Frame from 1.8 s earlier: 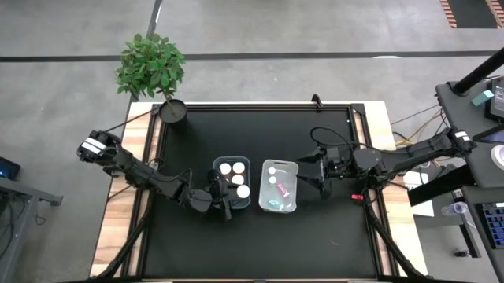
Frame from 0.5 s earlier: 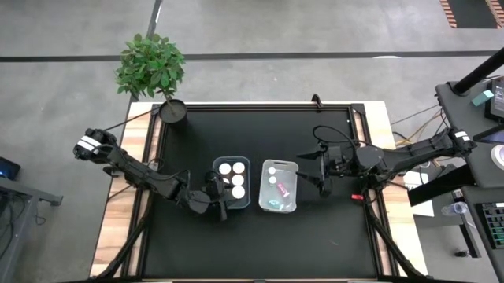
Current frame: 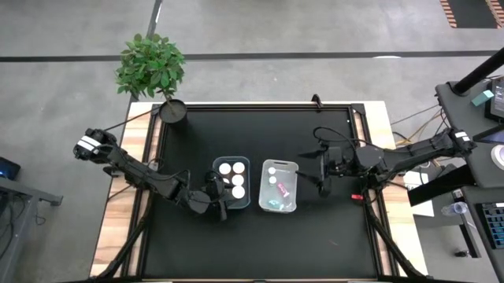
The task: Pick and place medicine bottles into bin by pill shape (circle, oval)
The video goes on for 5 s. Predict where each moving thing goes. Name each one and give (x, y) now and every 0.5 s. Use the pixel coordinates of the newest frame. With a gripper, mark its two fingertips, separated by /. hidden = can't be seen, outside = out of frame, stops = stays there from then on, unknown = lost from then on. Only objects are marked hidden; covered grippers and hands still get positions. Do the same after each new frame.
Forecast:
right gripper: (297, 154)/(295, 171) (299, 146)/(296, 162) (301, 137)/(298, 153) (302, 131)/(298, 146) (302, 132)/(297, 147) (302, 133)/(297, 147) (302, 134)/(296, 149) (302, 136)/(297, 151) (302, 138)/(299, 153) (302, 139)/(301, 156) (300, 144)/(302, 162)

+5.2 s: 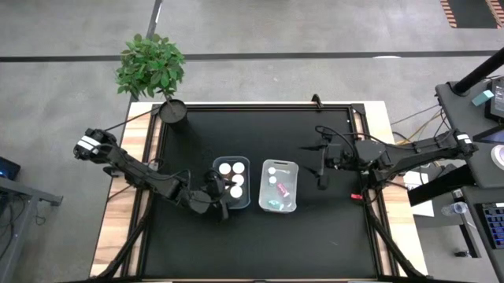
left gripper: (237, 182)/(241, 200) (238, 178)/(241, 198) (239, 172)/(239, 198) (236, 174)/(236, 200) (233, 174)/(233, 201) (232, 174)/(232, 201) (225, 174)/(225, 198) (218, 167)/(219, 184) (211, 163)/(213, 175) stops
right gripper: (298, 148)/(301, 165) (298, 153)/(292, 166) (291, 159)/(286, 172) (289, 165)/(287, 179) (293, 172)/(291, 186) (295, 175)/(293, 189) (304, 177)/(303, 191) (315, 172)/(315, 186) (324, 165)/(324, 178) (325, 161)/(324, 168) (324, 158)/(321, 162)

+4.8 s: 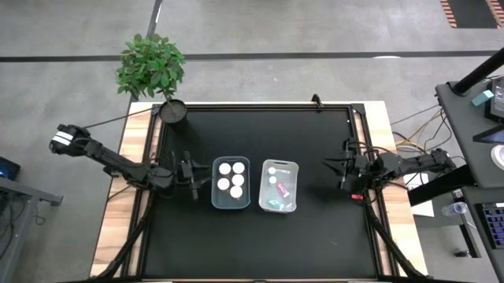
white-capped amber bottle: (236, 193) (236, 193) (231, 199) (228, 205) stops
left gripper: (211, 167)/(213, 178) (212, 167)/(214, 178) (212, 167)/(215, 178) (211, 165)/(214, 176) (198, 153)/(200, 162) (183, 140)/(186, 148) (178, 134)/(182, 141) (186, 147)/(189, 156) (199, 167)/(199, 179) stops

